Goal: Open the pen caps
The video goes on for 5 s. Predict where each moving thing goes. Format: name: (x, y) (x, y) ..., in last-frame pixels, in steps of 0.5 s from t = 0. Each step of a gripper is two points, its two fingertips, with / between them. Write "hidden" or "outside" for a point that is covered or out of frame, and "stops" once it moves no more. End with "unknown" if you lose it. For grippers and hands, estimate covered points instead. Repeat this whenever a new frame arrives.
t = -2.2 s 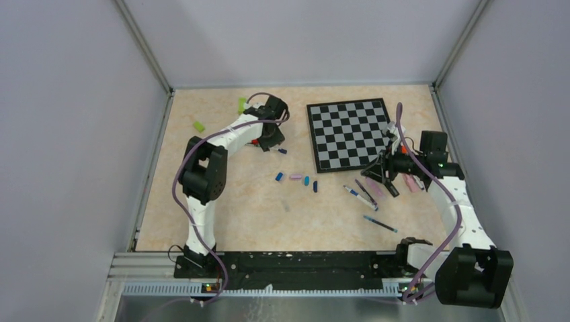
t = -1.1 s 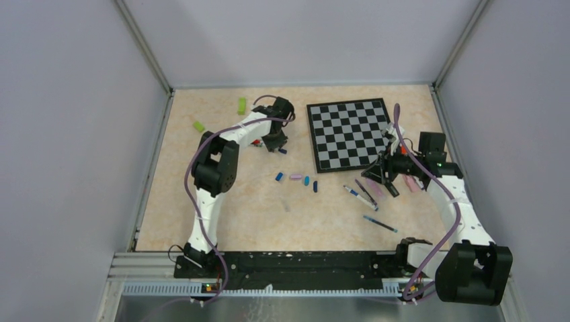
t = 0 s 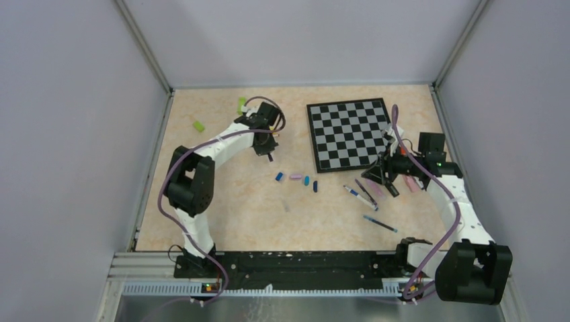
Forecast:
white marker body: (267, 146) (291, 161) (315, 176) (339, 191) (342, 192) (345, 194) (345, 195) (346, 195) (347, 193) stops
dark blue marker cap: (270, 157) (291, 173) (312, 189) (334, 205) (337, 206) (340, 207) (341, 208) (342, 207) stops
robot's left gripper: (268, 152)/(268, 152) (281, 178)/(281, 178) (316, 201)/(316, 201) (338, 198)/(338, 198) (344, 198)/(344, 198) (324, 193)/(336, 209) (333, 199)/(341, 214) (344, 203)/(347, 208) (348, 206)/(348, 206) (349, 205)/(349, 205) (352, 204)/(352, 204)
robot's right gripper: (362, 174)/(367, 167) (356, 191)/(359, 181) (351, 203)/(350, 187) (343, 195)/(343, 185) (339, 187)/(339, 186) (339, 190)/(339, 189) (340, 190)/(340, 190) (339, 190)/(339, 190) (341, 188)/(341, 187) (343, 185)/(343, 185) (345, 183)/(345, 183)

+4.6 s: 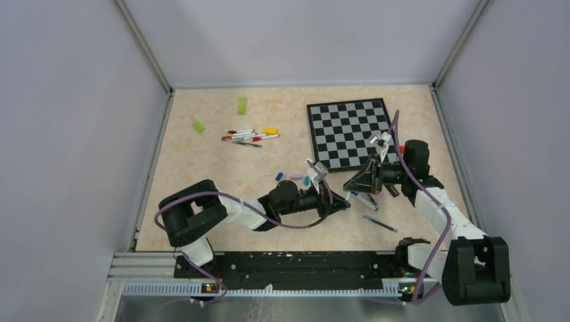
white marker body: (350, 191) (350, 191) (349, 190) (349, 190) (348, 190) (347, 189) (346, 179) (352, 159) (366, 157) hidden (389, 218)
dark blue marker cap: (345, 205) (345, 204) (345, 204) (344, 204) (344, 204) (344, 203) (342, 199) (335, 195) (313, 205) (287, 201) (284, 203)
robot's left gripper: (350, 205)/(350, 205) (352, 204)/(352, 204) (352, 204)/(352, 205) (341, 212)/(348, 222) (345, 202)/(352, 211) (348, 205)/(348, 205) (348, 204)/(348, 204) (336, 217)/(336, 217) (316, 208)/(316, 208) (292, 203)/(292, 203) (289, 204)/(289, 204)
robot's right gripper: (343, 185)/(343, 185) (345, 183)/(345, 183) (343, 185)/(343, 185) (342, 185)/(342, 184) (341, 185)/(341, 185) (341, 188)/(341, 184) (339, 186)/(339, 186) (345, 138)/(345, 138) (364, 160)/(364, 160) (387, 208)/(387, 207) (390, 219)/(391, 218)

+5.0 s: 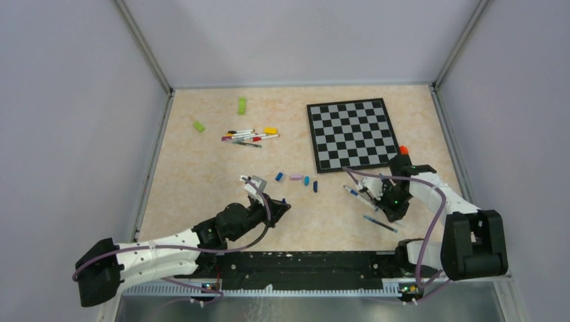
robot's left gripper: (289, 204)/(289, 204) (289, 205)/(289, 205) (288, 203)/(289, 203) (295, 199)/(296, 199) (292, 203)/(297, 203) (293, 199)/(301, 198) (292, 202)/(301, 202) (291, 206)/(300, 207) (266, 175)/(289, 176) (245, 146)/(265, 139) (251, 140)/(261, 134)
robot's right gripper: (391, 219)/(391, 218) (389, 219)/(391, 214) (383, 194)/(387, 188) (365, 179)/(371, 172) (365, 176)/(372, 169) (365, 176)/(372, 169) (361, 180)/(367, 173) (345, 193)/(347, 188) (350, 192)/(353, 185) (353, 191)/(356, 184) (354, 191)/(358, 183)

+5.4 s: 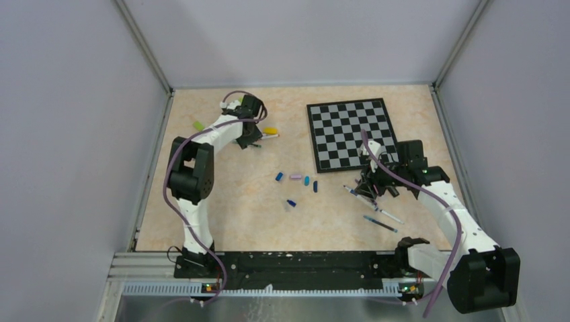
thin green pen: (247, 144) (247, 144) (247, 144) (245, 147) (241, 154) (237, 169) (256, 165) (295, 174) (323, 174) (332, 175) (336, 180)
clear pen cap: hidden hidden hidden hidden hidden hidden (254, 153) (295, 159) (323, 156) (331, 156) (333, 162)
robot's left gripper: (246, 146)/(254, 141) (245, 147)/(252, 142) (245, 148)/(251, 144) (246, 149)/(248, 147) (243, 157)/(243, 157) (237, 176)/(237, 176) (257, 173)/(257, 173) (300, 190)/(300, 190) (325, 184)/(325, 184) (334, 185)/(334, 185) (341, 187)/(341, 187)
robot's right gripper: (354, 190)/(358, 183) (354, 190)/(358, 183) (354, 190)/(358, 183) (355, 190)/(359, 183) (355, 190)/(359, 183) (355, 190)/(359, 183) (352, 192)/(355, 184) (342, 194)/(343, 183) (337, 187)/(338, 179) (336, 179)/(338, 172) (333, 179)/(334, 177)

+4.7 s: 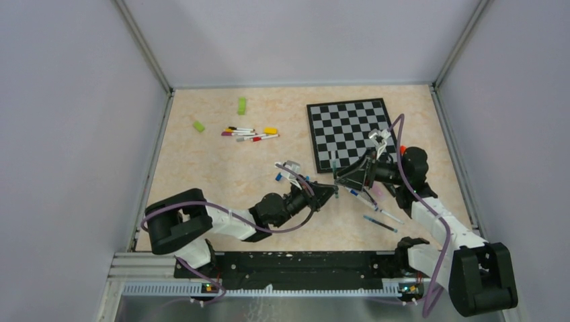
thin green pen: (335, 175) (337, 182) (339, 188) (341, 191) (341, 190) (340, 190) (339, 187) (340, 189) (354, 187) (361, 184) (362, 185)
clear pen cap: (333, 157) (333, 165) (333, 172) hidden hidden hidden hidden hidden hidden hidden hidden
robot's left gripper: (337, 186)/(337, 186) (340, 187)/(341, 188) (307, 177)/(321, 190) (322, 168)/(338, 170) (326, 172)/(338, 168) (331, 172)/(338, 169) (335, 171)/(335, 171) (294, 123)/(295, 123) (285, 171)/(285, 171) (308, 197)/(308, 197) (307, 200)/(307, 199)
robot's right gripper: (335, 179)/(337, 173) (333, 181)/(333, 180) (335, 193)/(335, 192) (336, 196)/(336, 196) (336, 195)/(336, 194) (335, 193)/(335, 193) (334, 194)/(334, 193) (333, 194)/(333, 193) (354, 182)/(354, 181) stops

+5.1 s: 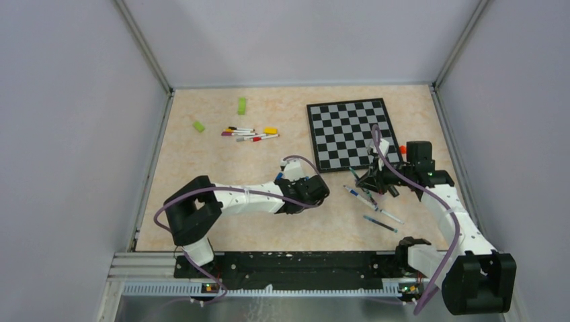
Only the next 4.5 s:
thin green pen: (362, 185) (363, 185) (365, 184) (380, 194) (398, 206) (407, 215) (405, 218) stops
robot's left gripper: (305, 199)/(305, 199) (300, 202)/(302, 201) (297, 203)/(301, 202) (296, 201)/(306, 200) (287, 205)/(305, 208) (284, 205)/(301, 208) (284, 204)/(301, 207) (283, 203)/(301, 206) (275, 196)/(295, 199) (262, 178)/(282, 178)
robot's right gripper: (357, 182)/(357, 182) (358, 182)/(358, 181) (359, 181)/(359, 181) (369, 181)/(370, 181) (398, 206)/(398, 205) (406, 218)/(406, 217) (404, 218)/(405, 217) (401, 218)/(404, 214) (396, 196)/(399, 191) (376, 166)/(383, 157)

